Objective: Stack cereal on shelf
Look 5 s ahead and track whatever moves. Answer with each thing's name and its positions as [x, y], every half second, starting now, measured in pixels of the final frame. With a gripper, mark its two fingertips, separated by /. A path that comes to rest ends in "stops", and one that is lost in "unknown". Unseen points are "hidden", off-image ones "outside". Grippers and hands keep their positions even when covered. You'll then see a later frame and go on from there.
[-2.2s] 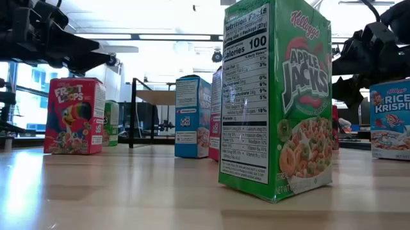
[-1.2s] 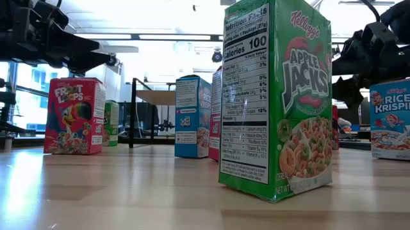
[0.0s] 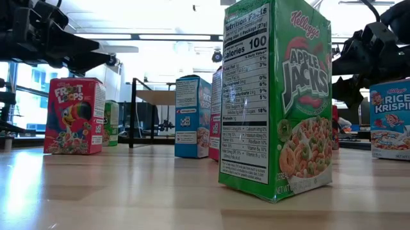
robot's right gripper: [316, 75]/[312, 93] [316, 74]/[312, 93] [316, 75]/[312, 93] [317, 58]/[310, 79] [311, 25]/[301, 45] [281, 22]/[271, 42] [266, 45]/[253, 62] [257, 74]/[243, 87] [250, 91]/[239, 100] [246, 92]/[241, 98] [256, 72]/[254, 80]

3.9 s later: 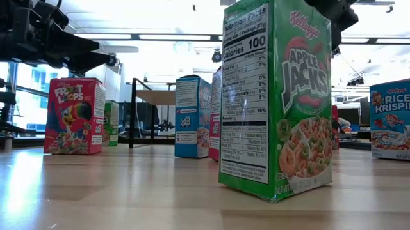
robot's right gripper: [252, 92]/[240, 101] [246, 92]/[241, 98] [253, 78]/[250, 86] [259, 49]/[260, 59] [263, 29]/[264, 36] [267, 33]/[266, 36] [257, 43]/[257, 44] [258, 58]/[257, 59] [259, 63]/[259, 64] [259, 68]/[258, 70] [258, 71]/[257, 72]

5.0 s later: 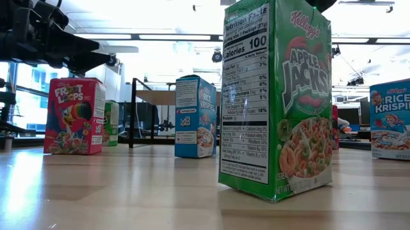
robot's right gripper: [258, 71]/[257, 72] [257, 71]/[256, 72] [257, 71]/[256, 72] [259, 65]/[258, 66] [269, 50]/[268, 53] [279, 61]/[278, 68] [270, 64]/[269, 70] [268, 66]/[268, 70] [269, 65]/[269, 71] [260, 40]/[261, 49] [244, 8]/[245, 23]

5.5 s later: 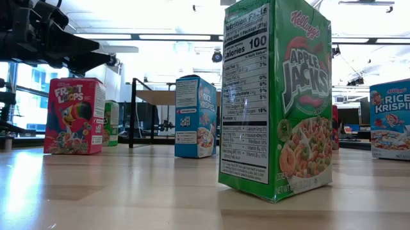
robot's left gripper: [110, 58]/[99, 47] [110, 58]/[99, 47] [110, 58]/[99, 47] [110, 58]/[99, 47] [110, 58]/[99, 47] [110, 58]/[99, 47] [110, 40]/[98, 16] [106, 2]/outside outside [153, 9]/outside [173, 20]/outside
robot's right gripper: outside outside outside/[294, 5] outside/[291, 9] stops

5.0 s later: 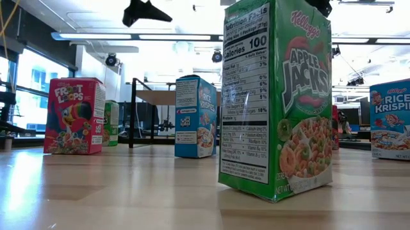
blue Rice Krispies box: [195, 117] [195, 117] [195, 117] [195, 117] [195, 117] [196, 117] [197, 117] [186, 92] [166, 57] [161, 48] [164, 52]
robot's left gripper: [173, 20]/outside [182, 47]/[196, 27] [187, 64]/[204, 43] [187, 79]/[208, 61] [191, 93]/[213, 76] [188, 110]/[210, 95] [191, 108]/[203, 100] [180, 87]/[187, 79] [158, 44]/[157, 36] [152, 38]/[152, 33] [163, 39]/[162, 39]

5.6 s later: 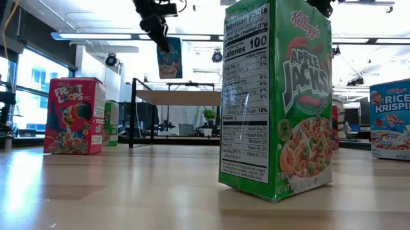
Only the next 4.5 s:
blue Rice Krispies box: [169, 58] [168, 72] [168, 78] stops
robot's left gripper: [170, 53]/[168, 53] [168, 66]/[167, 65] [168, 73]/[167, 71] [168, 74]/[166, 72] [168, 74]/[166, 72] [167, 71]/[166, 69] [167, 61]/[167, 59] [162, 47]/[163, 43] [171, 16]/[171, 6] outside

